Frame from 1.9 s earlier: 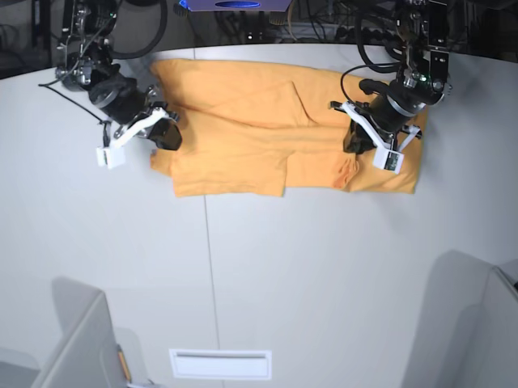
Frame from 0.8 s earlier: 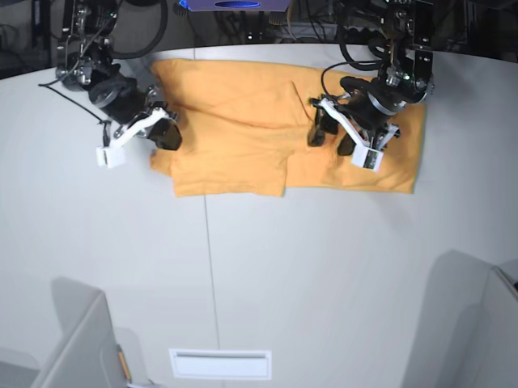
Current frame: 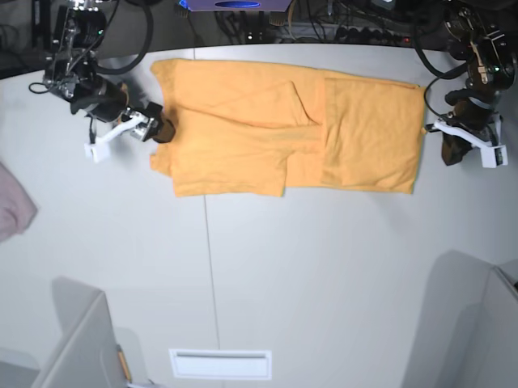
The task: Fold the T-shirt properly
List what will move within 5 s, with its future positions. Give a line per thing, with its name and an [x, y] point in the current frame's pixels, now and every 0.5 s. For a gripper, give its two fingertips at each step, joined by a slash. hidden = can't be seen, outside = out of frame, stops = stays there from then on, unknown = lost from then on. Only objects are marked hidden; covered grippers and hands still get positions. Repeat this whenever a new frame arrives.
orange T-shirt: [287, 129] [287, 129] [280, 135] [270, 145] [274, 150] [285, 149] [318, 149] stops
robot's left gripper: [443, 159]/[443, 159] [463, 136]/[462, 136] [409, 140]/[409, 140] [370, 150]/[370, 150] [371, 150]/[371, 149] [382, 157]/[382, 157] [379, 153]/[379, 153] [353, 147]/[353, 147] [414, 151]/[414, 151] [473, 138]/[472, 138] [478, 136]/[478, 136]
robot's right gripper: [165, 144]/[142, 131] [197, 136]/[175, 124] [178, 139]/[177, 138] [180, 167]/[179, 166] [199, 180]/[197, 180] [221, 194]/[218, 194] [327, 170]/[325, 171] [367, 159]/[365, 160] [384, 147]/[359, 162] [291, 184]/[291, 184] [325, 133]/[325, 133]

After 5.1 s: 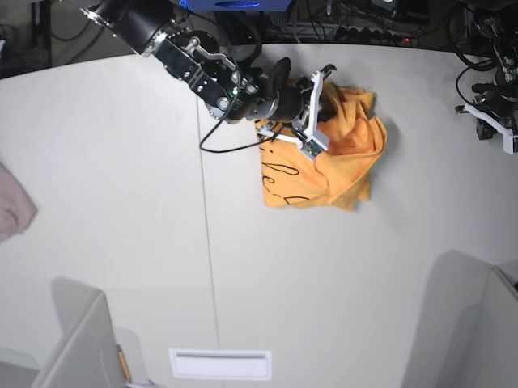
orange T-shirt: [316, 145] [318, 143] [320, 141] [321, 139] [322, 140] [324, 140] stops
robot's left gripper: [478, 136]/[478, 136] [485, 134]/[485, 134] outside [516, 124]/[516, 124] [516, 126]/[516, 126] [515, 126]/[515, 126] [515, 126]/[515, 126] [515, 126]/[515, 126] [514, 126]/[514, 126] [492, 134]/[492, 134] [491, 135]/[491, 135]
robot's right gripper: [332, 121]/[332, 121] [371, 58]/[371, 59] [331, 151]/[331, 151] [339, 161]/[339, 161] [395, 206]/[395, 206] [320, 185]/[320, 185] [327, 154]/[327, 154] [352, 167]/[352, 167] [367, 220]/[367, 220] [362, 170]/[362, 170] [388, 178]/[388, 178]

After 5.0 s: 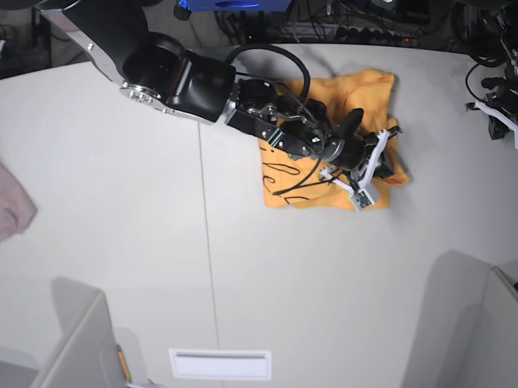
orange T-shirt: [326, 141] [326, 141] [326, 141] [325, 142] [318, 143] [293, 138] [275, 132] [271, 143] [259, 149] stops
robot's left gripper: [491, 135]/[491, 135] [423, 124]/[423, 124] [405, 138]/[367, 137] [379, 143]/[349, 147] [354, 148]/[350, 146] [329, 162]/[327, 157] [285, 166]/[285, 160] [277, 179]/[277, 173] [260, 201]/[261, 180] [271, 277]/[258, 227] [369, 229]/[369, 229]
robot's right gripper: [388, 178]/[388, 178] [311, 220]/[311, 220] [238, 175]/[237, 175] [237, 157]/[237, 157] [135, 147]/[135, 147] [107, 122]/[107, 122] [127, 126]/[127, 126] [130, 116]/[129, 116] [139, 115]/[139, 115] [143, 115]/[143, 115] [137, 102]/[136, 102]

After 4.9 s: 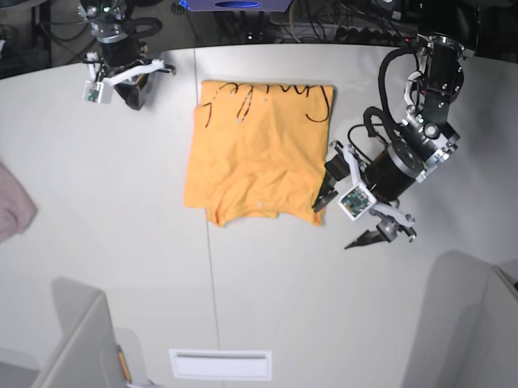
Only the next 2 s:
robot's left gripper: [345, 239]/[321, 212] [416, 142]/[416, 142] [397, 24]/[397, 24] outside [349, 17]/[349, 17]
robot's right gripper: [136, 109]/[135, 109] [113, 61]/[113, 61] outside outside outside

